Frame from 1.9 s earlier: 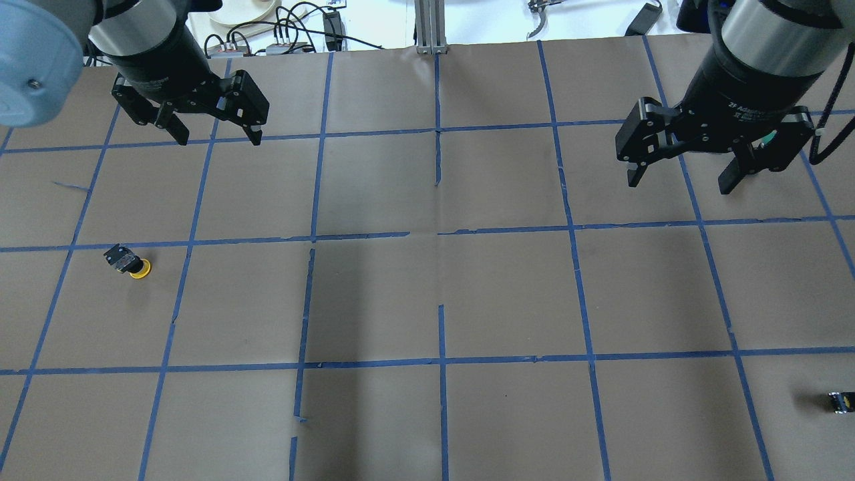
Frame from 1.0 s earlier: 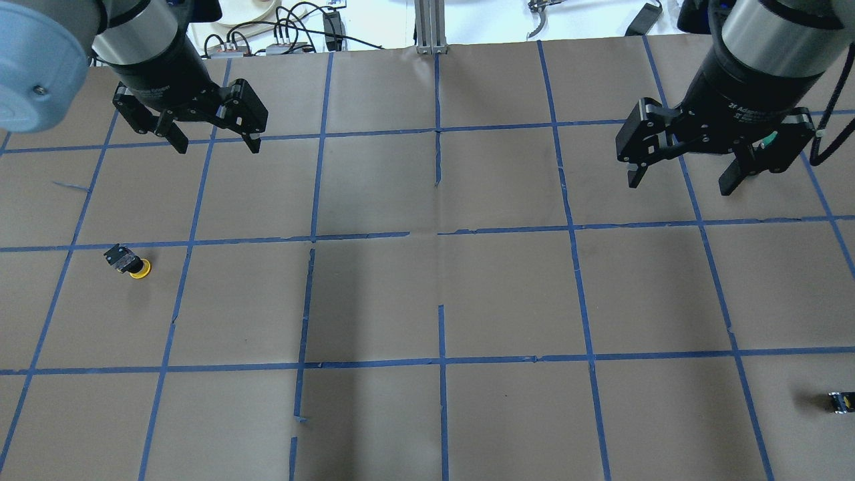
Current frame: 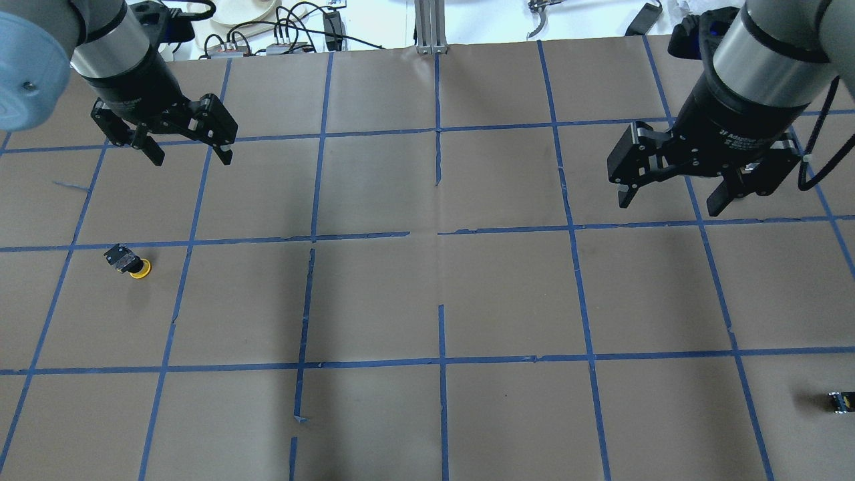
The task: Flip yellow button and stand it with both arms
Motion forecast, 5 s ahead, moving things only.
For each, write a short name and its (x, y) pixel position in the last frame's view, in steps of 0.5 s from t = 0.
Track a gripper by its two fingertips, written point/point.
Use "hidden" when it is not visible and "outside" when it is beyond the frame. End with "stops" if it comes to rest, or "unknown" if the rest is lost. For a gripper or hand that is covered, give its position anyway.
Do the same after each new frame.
yellow push button: (128, 262) (128, 262) (128, 262) (128, 262) (128, 262) (128, 262) (132, 256) (165, 237) (240, 224) (326, 194) (374, 146)
robot's left gripper: (162, 161)/(225, 160) (127, 189)/(181, 188) (93, 223)/(140, 226) (90, 245)/(123, 264) (101, 251)/(126, 280) (111, 248)/(130, 275) (125, 238)/(133, 251) (141, 223)/(149, 235) (217, 214)/(227, 222) (306, 182)/(318, 181) (363, 142)/(368, 130)
robot's right gripper: (625, 201)/(707, 209) (623, 210)/(704, 218) (625, 209)/(705, 218) (626, 208)/(706, 217) (630, 199)/(712, 208) (619, 193)/(697, 202) (615, 189)/(692, 199) (620, 184)/(697, 191) (620, 186)/(696, 194) (597, 176)/(670, 191) (566, 123)/(622, 173)

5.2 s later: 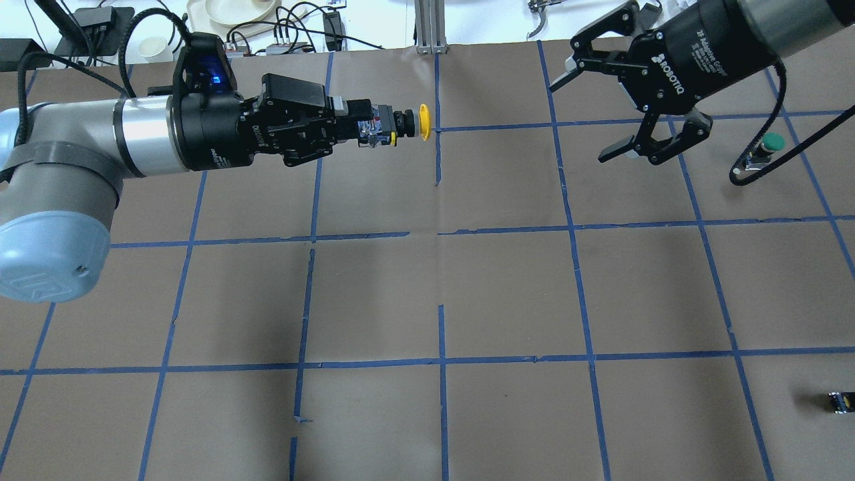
yellow push button: (395, 124) (410, 106) (428, 114) (430, 115) (431, 116) (432, 116) (433, 115) (451, 109) (497, 113) (586, 144) (689, 184)
robot's left gripper: (374, 125)/(374, 109) (397, 111)/(393, 92) (410, 119)/(407, 100) (411, 120)/(408, 101) (411, 121)/(408, 102) (411, 121)/(408, 102) (411, 122)/(408, 103) (408, 135)/(400, 92) (392, 154)/(392, 103) (351, 192)/(377, 160) (274, 179)/(318, 158)
robot's right gripper: (554, 88)/(597, 154) (520, 28)/(541, 116) (482, 57)/(501, 143) (471, 73)/(489, 157) (457, 73)/(472, 154) (445, 75)/(458, 148) (441, 94)/(447, 131) (451, 89)/(457, 125) (504, 85)/(512, 120) (575, 133)/(592, 160) (675, 180)/(703, 191)

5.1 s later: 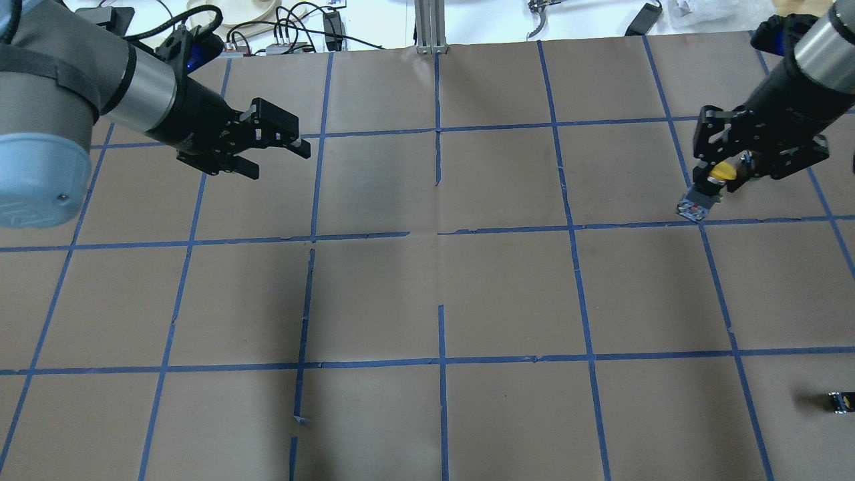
yellow push button: (705, 191) (767, 205) (813, 221) (812, 238) (806, 246) (807, 256) (801, 259) stops
robot's left gripper: (262, 173)/(308, 153) (187, 148)/(252, 143) (144, 135)/(217, 134) (144, 141)/(216, 140) (142, 144)/(215, 142) (139, 145)/(212, 143) (139, 146)/(211, 143) (138, 145)/(210, 142) (131, 145)/(204, 142) (128, 145)/(201, 142) (132, 153)/(205, 149)
robot's right gripper: (693, 180)/(722, 188) (782, 183)/(811, 182) (805, 216)/(831, 210) (801, 237)/(826, 231) (798, 244)/(821, 238) (801, 256)/(823, 250) (793, 257)/(814, 252) (787, 258)/(825, 249) (803, 251)/(854, 242) (795, 203)/outside (688, 173)/(764, 171)

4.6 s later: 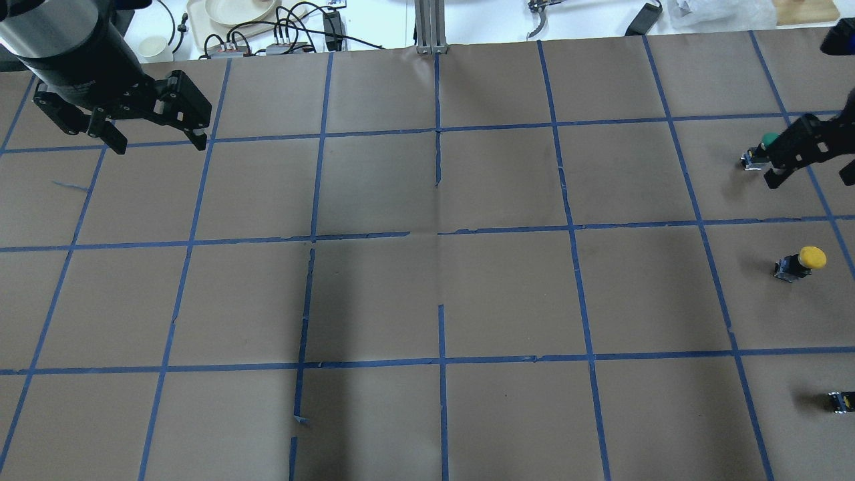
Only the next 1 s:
robot's right gripper: (772, 186)/(840, 184) (653, 181)/(730, 179) (613, 201)/(688, 198)

